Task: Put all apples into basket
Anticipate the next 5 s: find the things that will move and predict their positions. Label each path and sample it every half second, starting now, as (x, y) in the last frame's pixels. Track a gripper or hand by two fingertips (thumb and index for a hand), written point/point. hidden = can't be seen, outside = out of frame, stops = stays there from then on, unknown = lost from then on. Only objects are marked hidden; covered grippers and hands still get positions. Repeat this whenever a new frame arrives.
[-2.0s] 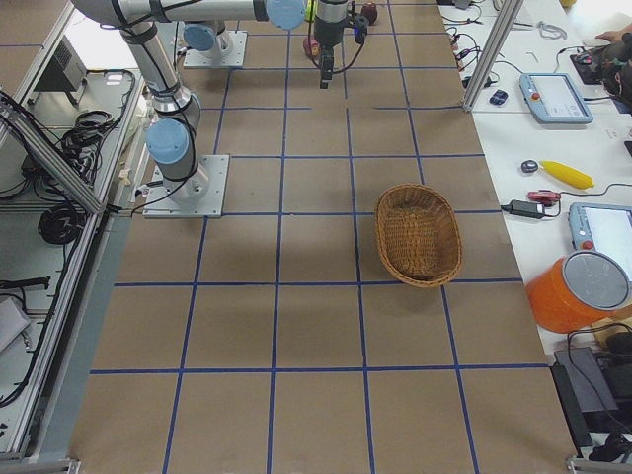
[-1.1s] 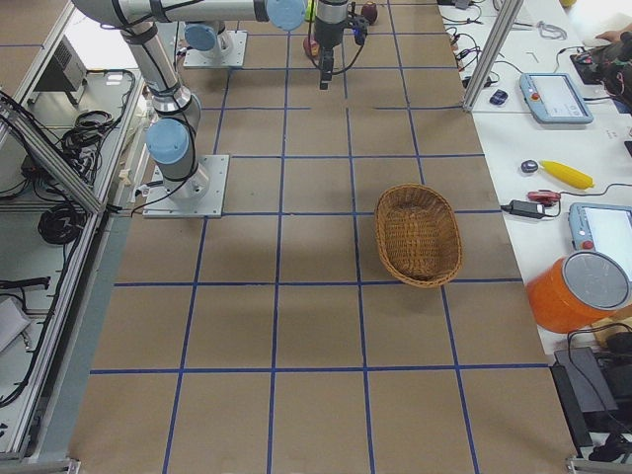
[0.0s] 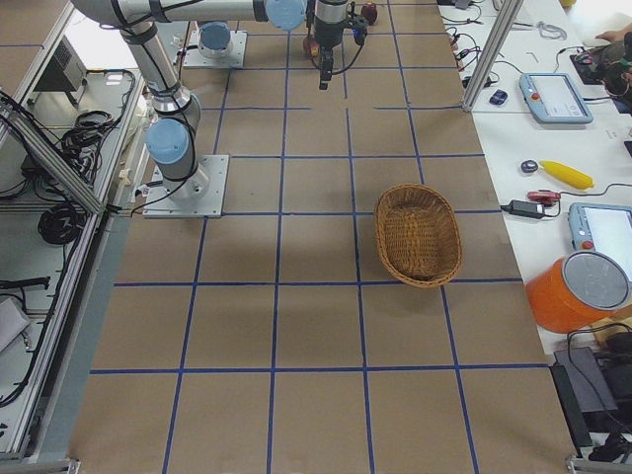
red apple: (312, 46) (312, 46) (312, 46) (312, 46) (314, 48) (323, 54) (331, 77) (336, 95) (337, 101) stops
robot's left gripper: (309, 27)/(315, 38) (310, 38)/(317, 48) (312, 42)/(319, 51) (313, 44)/(320, 54) (315, 45)/(320, 52) (326, 47)/(331, 54) (334, 73)/(342, 79) (338, 96)/(345, 102) (341, 73)/(350, 84) (339, 29)/(345, 41) outside/(323, 6)
robot's right gripper: (322, 70)/(323, 89) (322, 70)/(323, 89) (322, 70)/(323, 89) (322, 69)/(323, 89) (322, 70)/(323, 89) (323, 69)/(324, 89) (325, 70)/(327, 89) (338, 80)/(339, 100) (342, 91)/(342, 111) (346, 84)/(344, 105) (350, 78)/(346, 96)

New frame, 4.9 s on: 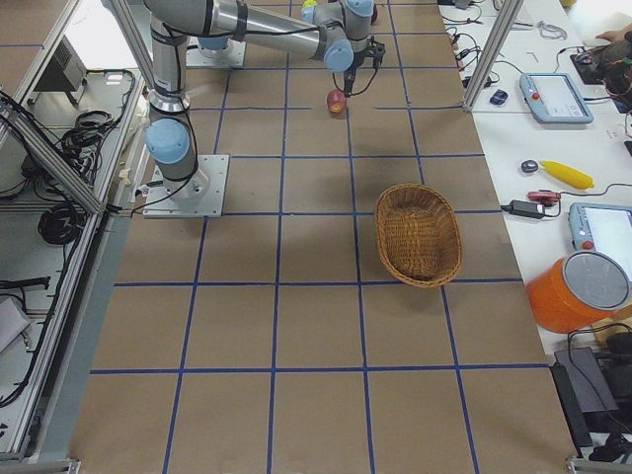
red apple: (337, 102) (337, 102) (337, 101) (338, 98) (340, 94) (360, 133) (384, 176) (397, 216) (408, 254) (410, 262) (410, 263)
green apple: (311, 11) (311, 11) (311, 11) (315, 10) (319, 9) (327, 34) (335, 61) (340, 81) (344, 98) stops
robot's left gripper: outside/(327, 10) outside outside/(308, 9) (310, 6)/(308, 15) (316, 5)/(314, 14) (324, 21)/(325, 30) (332, 56)/(338, 66) (335, 90)/(340, 100) (339, 75)/(344, 87) (347, 17)/(350, 29) outside
robot's right gripper: (350, 77)/(347, 96) (345, 85)/(342, 103) (341, 88)/(338, 105) (339, 91)/(336, 107) (341, 89)/(339, 102) (361, 102)/(358, 115) (386, 159)/(387, 175) (407, 233)/(411, 251) (412, 251)/(416, 270) (410, 239)/(415, 265) (393, 143)/(395, 169)

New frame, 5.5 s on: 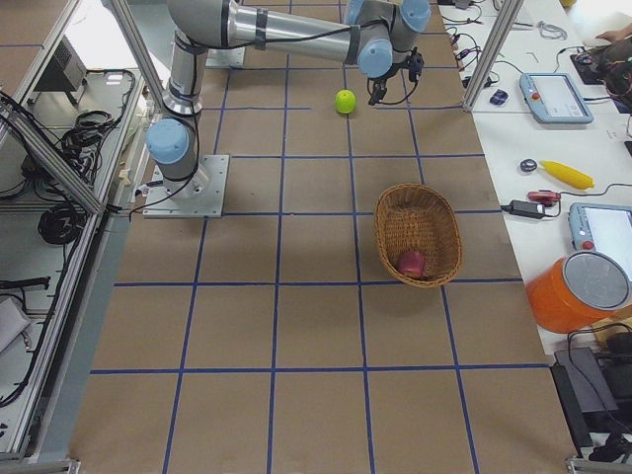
green apple: (345, 102) (345, 102) (345, 102) (348, 102) (360, 115) (383, 145) (405, 175) (412, 196) (411, 213) (411, 230) (410, 231)
dark purple apple: hidden hidden (367, 13) (358, 20) (353, 24) hidden hidden hidden hidden (337, 100) (337, 100)
robot's left gripper: outside/(367, 5) (370, 5)/(370, 15) (369, 9)/(369, 18) (362, 11)/(362, 19) (346, 34)/(349, 42) (340, 75)/(342, 84) (336, 89)/(339, 100) (337, 71)/(338, 83) (325, 29)/(325, 41) outside/(330, 4) outside
robot's right gripper: (372, 81)/(370, 103) (357, 79)/(351, 98) (346, 88)/(340, 105) (345, 92)/(340, 109) (354, 94)/(350, 109) (382, 104)/(376, 121) (404, 158)/(405, 178) (405, 199)/(408, 221) (404, 213)/(407, 235) (406, 220)/(410, 242) (404, 216)/(409, 240)

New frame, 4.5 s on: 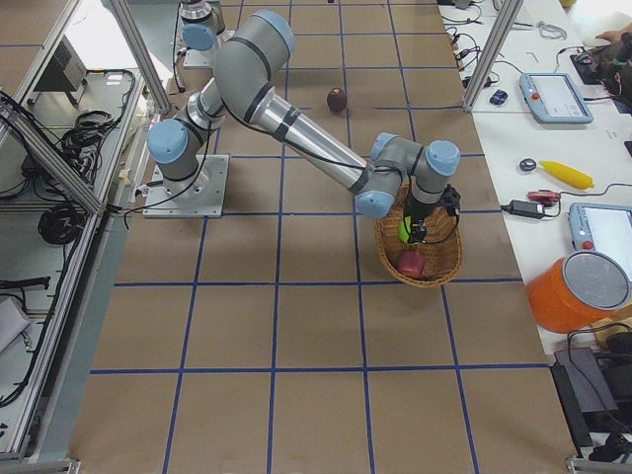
dark purple apple: (337, 100) (337, 100) hidden hidden (337, 100) (337, 100) (337, 100) (344, 98) (354, 95) (374, 132) (396, 178)
human hand: (609, 41)/(595, 38) (609, 41)/(595, 38) (609, 41)/(595, 38) (593, 31)/(582, 26) (573, 18)/(565, 12) (572, 16)/(564, 11) (574, 15)/(565, 12) outside outside outside outside
robot's right gripper: (406, 221)/(410, 242) (404, 216)/(409, 240) (397, 170)/(403, 195) (377, 101)/(379, 121) (349, 86)/(346, 104) (339, 84)/(336, 101) (336, 89)/(334, 106) (342, 95)/(340, 110) (354, 90)/(352, 105) (388, 117)/(385, 134) (401, 176)/(402, 194)

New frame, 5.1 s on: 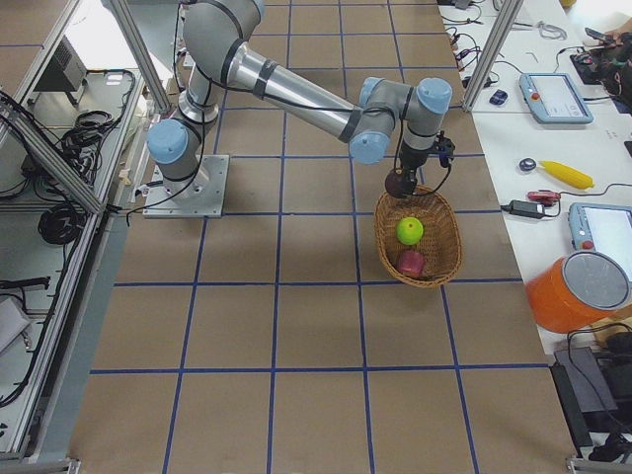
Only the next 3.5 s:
dark purple apple: (398, 183) (400, 190) (402, 198) (401, 201) stops
robot's right gripper: (402, 179)/(402, 197) (406, 189)/(407, 208) (405, 190)/(407, 210) (404, 178)/(406, 202) (379, 114)/(381, 136) (349, 70)/(352, 90) (336, 68)/(339, 88) (325, 67)/(327, 87)

